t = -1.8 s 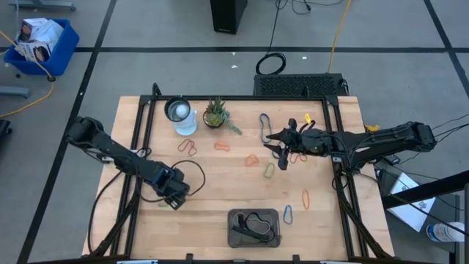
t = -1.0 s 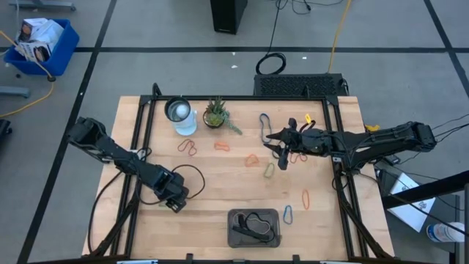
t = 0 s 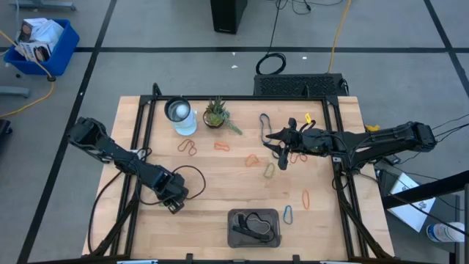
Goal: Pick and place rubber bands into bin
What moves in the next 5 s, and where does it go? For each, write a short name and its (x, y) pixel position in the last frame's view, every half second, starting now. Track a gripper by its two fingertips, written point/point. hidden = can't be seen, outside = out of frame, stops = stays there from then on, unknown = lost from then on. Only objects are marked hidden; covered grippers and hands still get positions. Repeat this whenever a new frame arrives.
green rubber band: hidden hidden (215, 186) hidden hidden hidden hidden hidden (245, 215) stops
robot's left gripper: (169, 201)/(170, 203) (175, 213)/(175, 213) (207, 188)/(207, 188) (238, 193)/(238, 193) (249, 215)/(249, 215) (245, 221)/(245, 222) (246, 219)/(246, 222) (245, 212)/(245, 223) (246, 210)/(245, 222) (246, 210)/(246, 221) (247, 194)/(246, 207)

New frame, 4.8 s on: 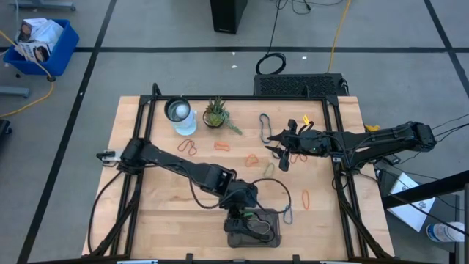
robot's left gripper: (243, 209)/(243, 220) (235, 181)/(232, 194) (197, 164)/(191, 175) (187, 158)/(183, 168) (185, 150)/(182, 161) stops
robot's right gripper: (265, 146)/(267, 139) (273, 153)/(273, 146) (280, 166)/(280, 160) (288, 182)/(291, 176) (288, 204)/(293, 200) (290, 212)/(295, 208) (290, 215)/(295, 211) (288, 214)/(292, 211) (293, 212)/(294, 211) (293, 210)/(293, 210) (286, 181)/(286, 181)

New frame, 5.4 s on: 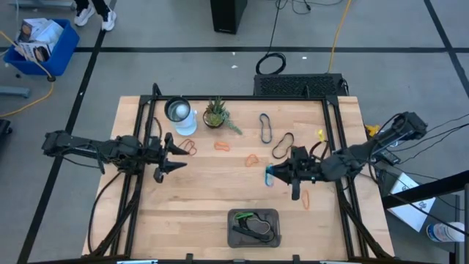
light blue rubber band: (269, 176) (254, 192) (249, 222) (252, 224) stops
robot's right gripper: (266, 170)/(266, 170) (249, 190)/(249, 190) (250, 220)/(250, 220) (255, 221)/(255, 221) (255, 224)/(257, 221) (268, 210)/(271, 204) (301, 191)/(308, 189) (298, 204)/(305, 203) (300, 203)/(306, 202) (298, 204)/(304, 203) (297, 205)/(302, 204)

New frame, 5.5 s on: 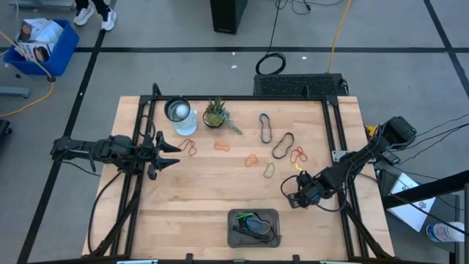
robot's right gripper: (301, 204)/(301, 204) (272, 182)/(272, 182) (272, 179)/(272, 179) (249, 212)/(249, 212) (255, 222)/(255, 222) (255, 222)/(255, 222) (255, 224)/(255, 220) (259, 205)/(258, 197) (270, 177)/(269, 170) stops

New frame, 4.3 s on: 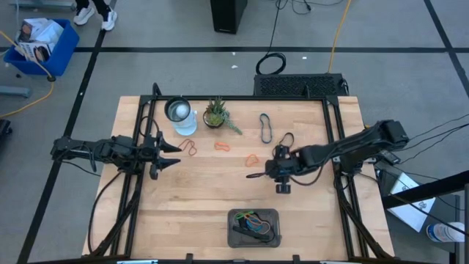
light green rubber band: hidden hidden hidden hidden hidden hidden (267, 169) (263, 159) (256, 157) (248, 197) (245, 219)
robot's right gripper: (272, 175)/(272, 169) (269, 178)/(269, 172) (267, 178)/(267, 172) (267, 181)/(267, 175) (268, 181)/(268, 175) (273, 181)/(272, 175) (272, 178)/(272, 178) (256, 160)/(256, 160) (259, 160)/(259, 160) (248, 202)/(248, 202) (253, 222)/(253, 222)

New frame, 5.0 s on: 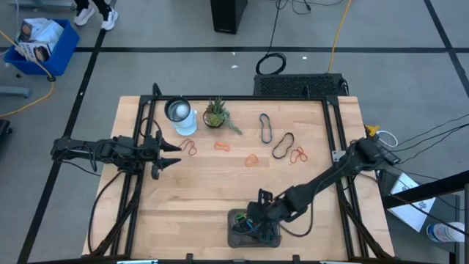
robot's left gripper: (182, 150)/(181, 160) (182, 150)/(181, 160) (182, 150)/(181, 160) (182, 150)/(181, 160) (182, 150)/(181, 159) (183, 143)/(185, 151) (185, 140)/(191, 147) (190, 146)/(197, 152) (188, 153)/(196, 158) (191, 153)/(194, 155) (193, 152)/(193, 152)
robot's right gripper: (253, 222)/(253, 222) (253, 222)/(253, 221) (252, 222)/(252, 219) (248, 217)/(249, 206) (259, 186)/(259, 175) (272, 166)/(272, 155) (276, 152)/(277, 141) stops

